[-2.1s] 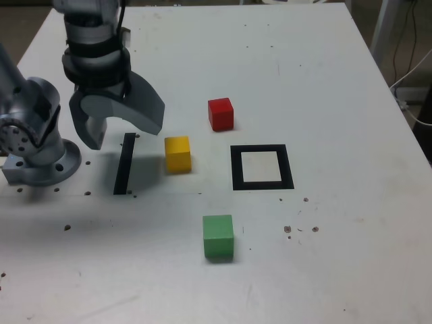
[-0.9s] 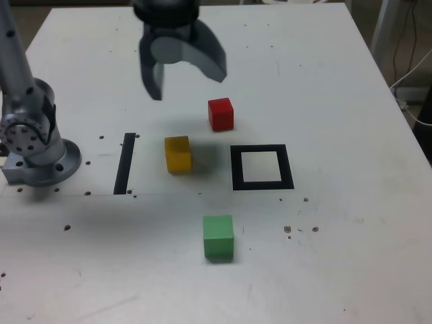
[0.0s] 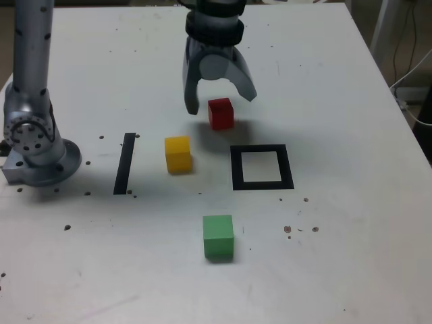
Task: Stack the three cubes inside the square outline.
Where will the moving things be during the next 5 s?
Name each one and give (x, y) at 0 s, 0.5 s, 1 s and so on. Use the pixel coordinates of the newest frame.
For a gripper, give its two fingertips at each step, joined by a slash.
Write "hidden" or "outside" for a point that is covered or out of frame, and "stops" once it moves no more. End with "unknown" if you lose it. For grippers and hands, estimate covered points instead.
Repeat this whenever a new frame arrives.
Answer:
red cube: (221, 114) (221, 114) (223, 115) (226, 112) (236, 115) (254, 136) (260, 150) (258, 157) stops
gripper: (246, 114)/(197, 108) (244, 123)/(207, 119) (228, 121)/(212, 120) (221, 120)/(212, 119) (244, 111)/(235, 110) (262, 146)/(252, 145) (259, 155)/(249, 154) (272, 164)/(247, 161) (297, 165)/(241, 157) (284, 135)/(224, 128) (205, 137)/(147, 126)

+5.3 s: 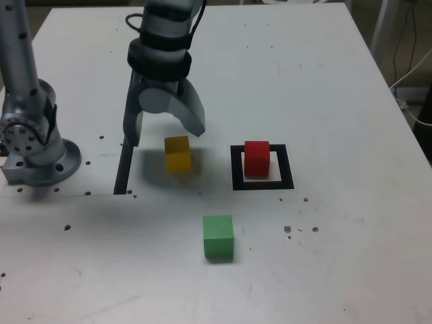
yellow cube: (178, 154) (178, 154) (178, 154) (178, 154) (181, 148) (208, 124) (238, 121) (253, 132) (256, 132) (256, 135) (255, 138)
gripper: (195, 149)/(138, 139) (207, 157)/(152, 150) (195, 165)/(164, 162) (173, 158)/(167, 158) (165, 157)/(164, 156) (199, 125)/(198, 125) (230, 123)/(228, 123) (244, 134)/(242, 134) (246, 135)/(244, 135) (248, 138)/(244, 138) (260, 146)/(241, 142)

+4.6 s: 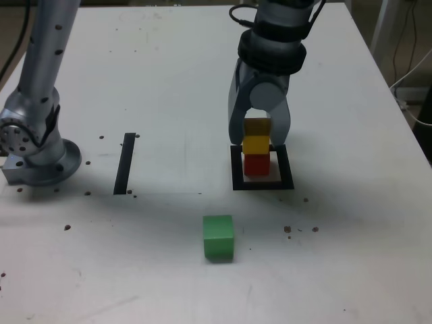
green cube: (219, 236) (219, 236) (219, 236) (219, 236) (219, 236) (219, 236) (218, 236) (217, 234) (216, 232) (223, 206) (235, 165)
gripper: (249, 139)/(245, 138) (264, 148)/(238, 143) (297, 149)/(238, 138) (288, 147)/(228, 135) (261, 160)/(196, 151) (250, 196)/(183, 189) (244, 235)/(182, 225) (230, 241)/(195, 236) (229, 248)/(201, 243) (218, 218)/(190, 214) (223, 156)/(195, 151)

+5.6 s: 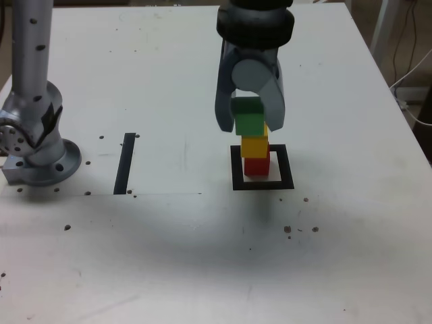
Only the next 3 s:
green cube: (249, 116) (254, 116) (257, 118) stops
gripper: (265, 130)/(238, 127) (266, 129)/(240, 125) (273, 131)/(247, 128) (306, 131)/(242, 124) (295, 110)/(227, 104) (215, 114)/(148, 107) (169, 146)/(108, 136)

